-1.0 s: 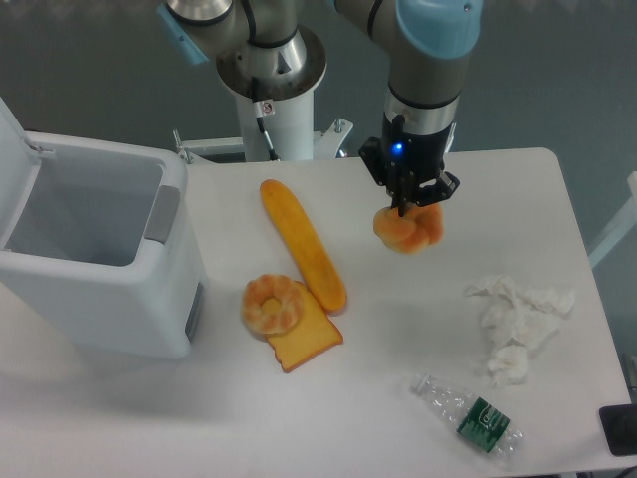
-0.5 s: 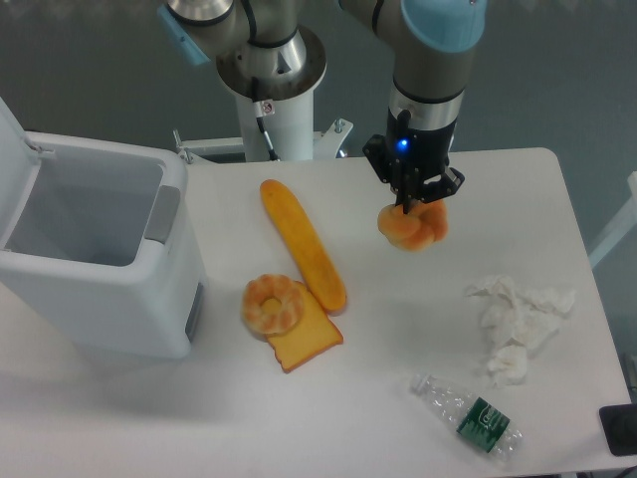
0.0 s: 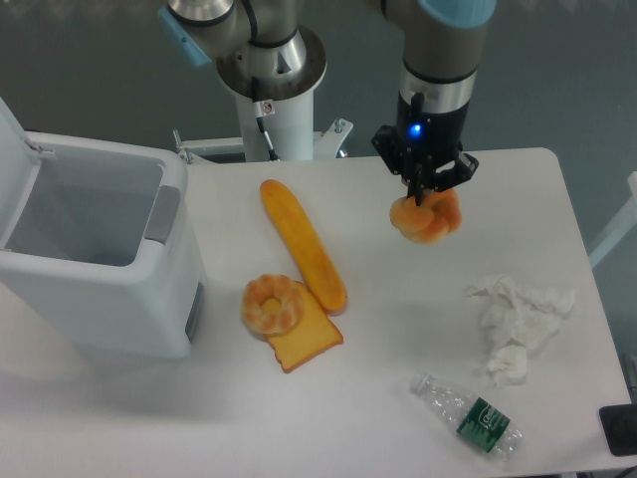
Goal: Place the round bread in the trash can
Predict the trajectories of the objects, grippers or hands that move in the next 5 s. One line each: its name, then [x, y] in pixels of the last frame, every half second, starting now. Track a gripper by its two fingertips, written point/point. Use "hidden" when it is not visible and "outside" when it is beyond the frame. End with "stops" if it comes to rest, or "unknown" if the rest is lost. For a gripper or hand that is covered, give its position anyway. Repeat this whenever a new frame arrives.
round knotted bread roll: [426, 216] [404, 200] [284, 187] [173, 182] [98, 178] [81, 188] [80, 201] [80, 215] hidden hidden hidden
gripper: [417, 199]/[417, 199] [389, 186]/[389, 186] [275, 168]/[275, 168] [156, 164]/[156, 164] [82, 158]/[82, 158] [61, 156]/[61, 156] [67, 164]/[63, 162] [85, 175]/[40, 145] [88, 173]/[36, 140] [142, 166]/[73, 129] [238, 174]/[170, 156]

